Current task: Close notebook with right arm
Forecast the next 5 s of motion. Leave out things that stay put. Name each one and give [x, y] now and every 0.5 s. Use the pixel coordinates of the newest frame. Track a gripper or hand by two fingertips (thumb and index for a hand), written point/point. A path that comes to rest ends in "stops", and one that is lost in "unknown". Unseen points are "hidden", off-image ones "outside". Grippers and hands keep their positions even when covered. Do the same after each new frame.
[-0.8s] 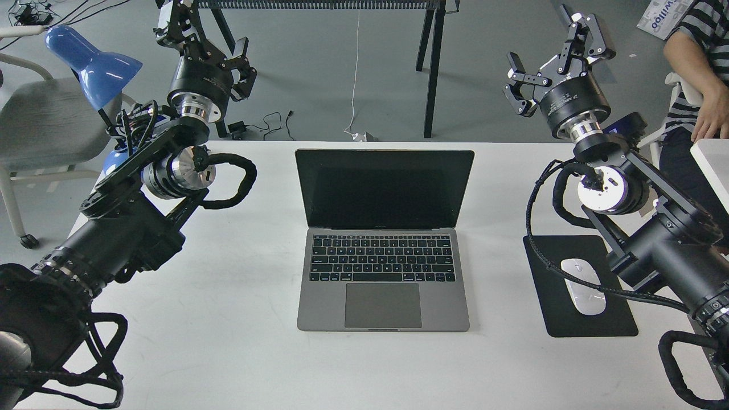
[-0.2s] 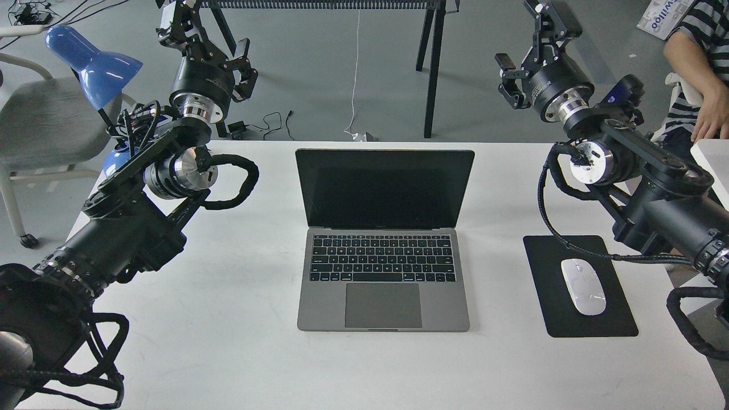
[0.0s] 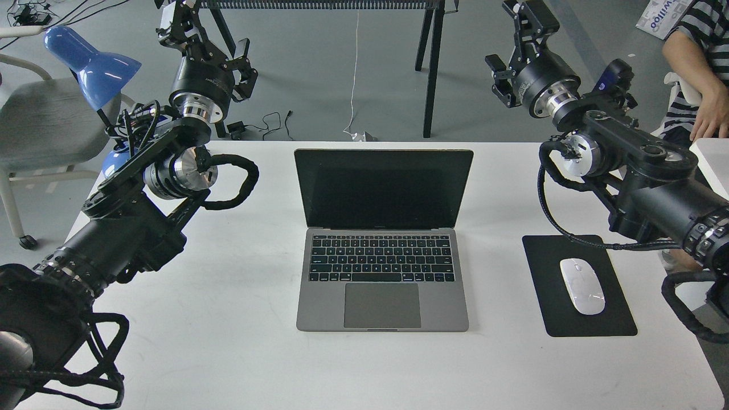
grey laptop: [384, 238] [384, 240] [384, 244] [384, 261] [383, 276] stops
person's hand: [724, 134]/[707, 138] [724, 135]/[707, 138] [724, 136]/[707, 139] [724, 136]/[707, 139] [724, 136]/[707, 139] [724, 136]/[707, 139] [724, 136]/[707, 139] [724, 136]/[707, 139] [724, 136]/[706, 139] [720, 137]/[694, 145] [717, 137]/[689, 148]
robot's right gripper: [501, 4]/[486, 55] [421, 62]/[428, 103] [398, 87]/[409, 128] [409, 127]/[419, 167] [403, 174]/[413, 215] [404, 213]/[415, 253] [411, 237]/[424, 275] [418, 241]/[435, 276] [443, 80]/[434, 129] [510, 3]/[476, 54] outside/[473, 41]

